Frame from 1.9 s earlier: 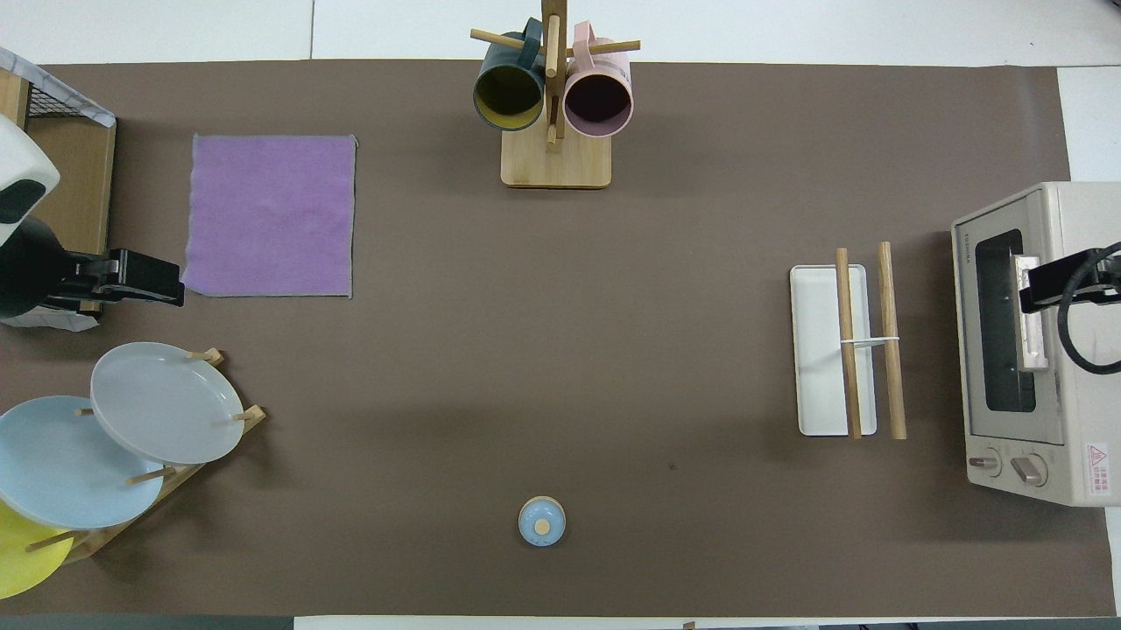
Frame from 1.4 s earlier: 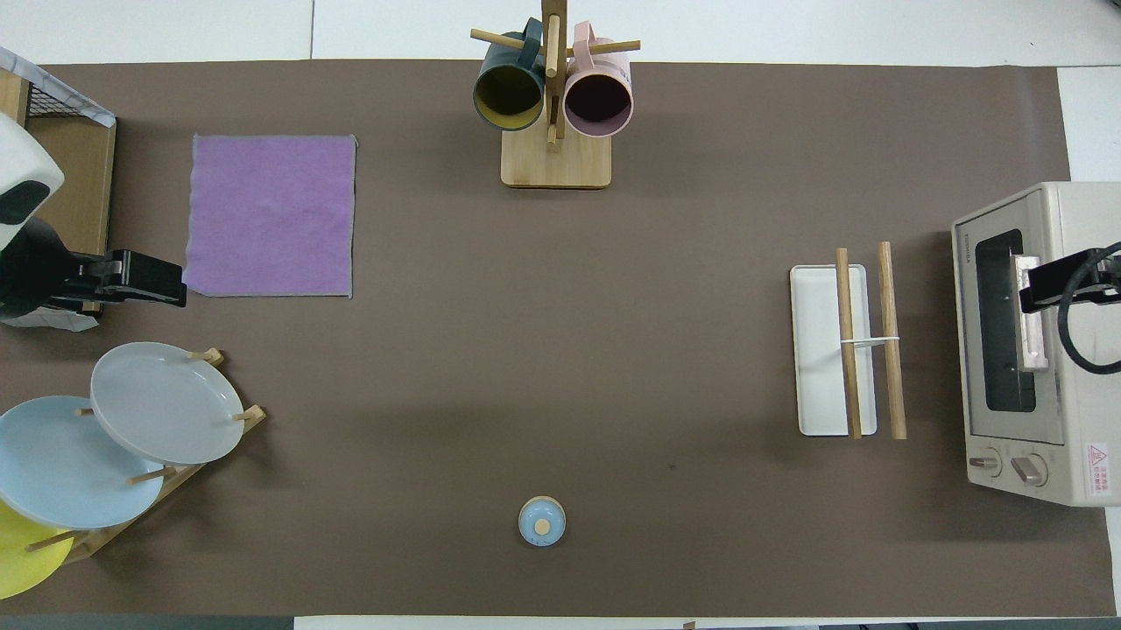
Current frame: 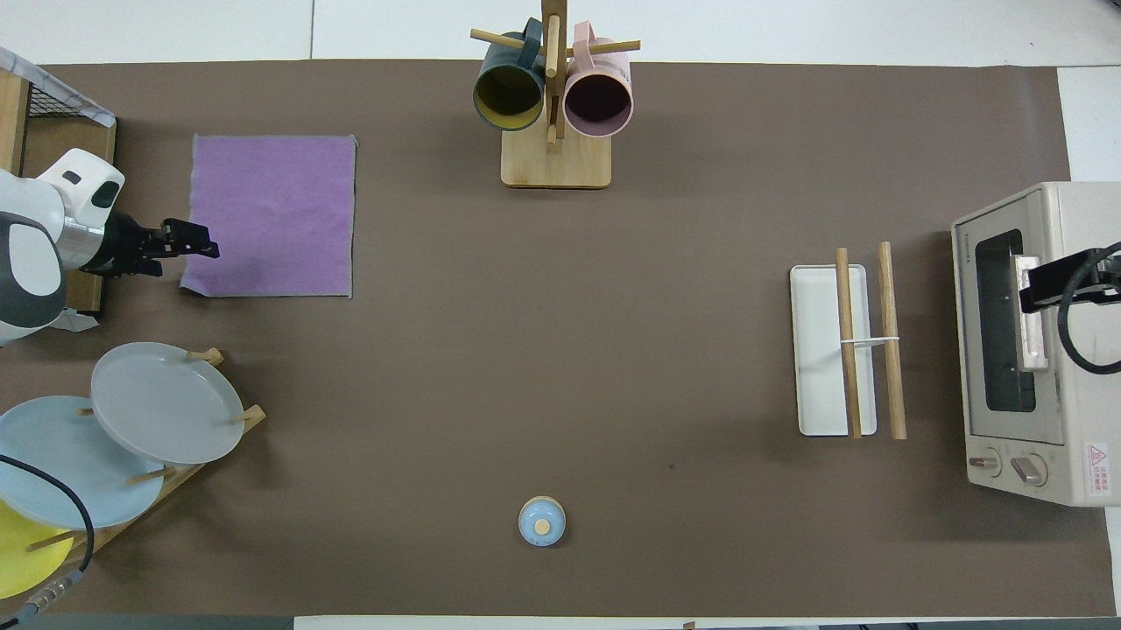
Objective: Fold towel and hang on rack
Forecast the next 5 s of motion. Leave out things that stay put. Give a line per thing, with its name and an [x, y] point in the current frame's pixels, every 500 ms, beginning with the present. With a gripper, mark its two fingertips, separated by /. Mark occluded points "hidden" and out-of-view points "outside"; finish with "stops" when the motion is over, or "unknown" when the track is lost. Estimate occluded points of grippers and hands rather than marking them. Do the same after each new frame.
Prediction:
purple and grey towel: [272, 215] [272, 215] [272, 215] [272, 215] [272, 215] [305, 221] [348, 244] stops
robot's left gripper: [210, 249]/[156, 267] [197, 251]/[152, 272] [203, 262]/[168, 279] [194, 276]/[189, 278] [187, 273]/[187, 274] [244, 242]/[242, 242] [369, 303]/[368, 302] [379, 303]/[350, 296] [333, 275]/[277, 274] [352, 279]/[304, 284] [348, 278]/[322, 281]

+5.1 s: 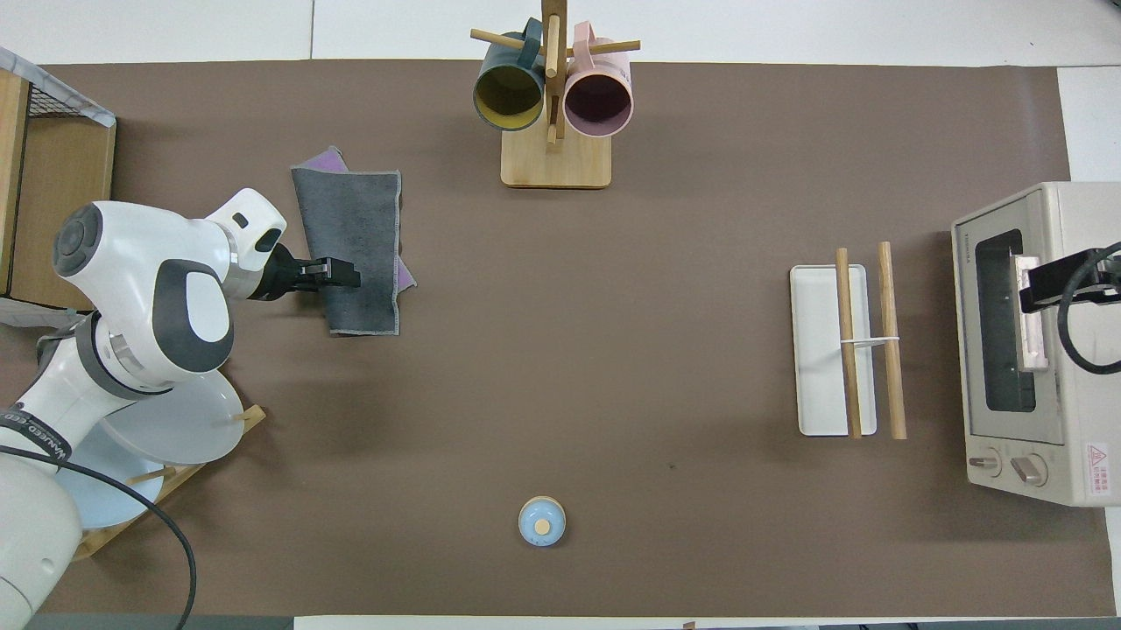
purple and grey towel: [352, 247] [352, 247] [347, 242] [344, 276] [379, 285] [435, 311] [455, 320] [456, 325] [455, 327] [455, 329] [548, 343]
robot's left gripper: [345, 278]/[326, 281] [335, 280]/[334, 280] [320, 252]/[319, 253] [322, 245]/[321, 246] [364, 266]/[364, 269] [417, 279]/[417, 282] [432, 285]/[433, 287] [430, 290]/[431, 292] [430, 292]/[431, 294] [431, 293]/[432, 295] [419, 266]/[440, 325]
robot's right gripper: outside/[1030, 302] [1113, 315]/[1013, 315] [1017, 312]/[937, 283] [841, 330]/[802, 255] [667, 327]/[670, 232] [542, 381]/[547, 288] [506, 386]/[512, 297] [487, 352]/[492, 263] [474, 307]/[474, 270] [472, 299]/[472, 296] [569, 321]/[568, 319]

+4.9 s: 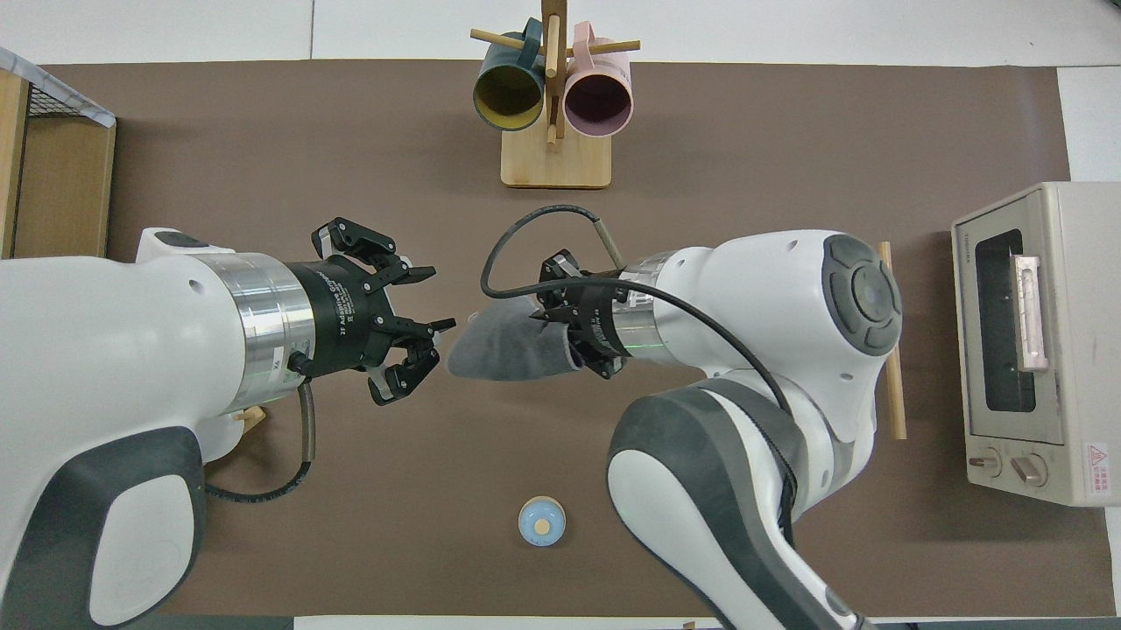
purple and grey towel: [515, 341] [735, 350] [839, 355] [862, 353] [874, 355] [865, 360] [855, 360] stops
robot's left gripper: [424, 273]/[442, 319] [352, 218]/[362, 317] [245, 227]/[193, 296] [151, 225]/[51, 246] [178, 259]/[77, 262] [178, 286]/[77, 289] [164, 288]/[62, 293] [161, 288]/[59, 294] [129, 296]/[17, 302] [165, 269]/[67, 276] [144, 277]/[41, 281]
robot's right gripper: [542, 320]/[541, 317] [741, 324]/[739, 323] [881, 336]/[879, 336] [948, 338]/[945, 337] [960, 346]/[957, 346] [996, 344]/[936, 346] [1054, 328]/[961, 330] outside/[1022, 330] [1117, 316]/[1014, 314] stops

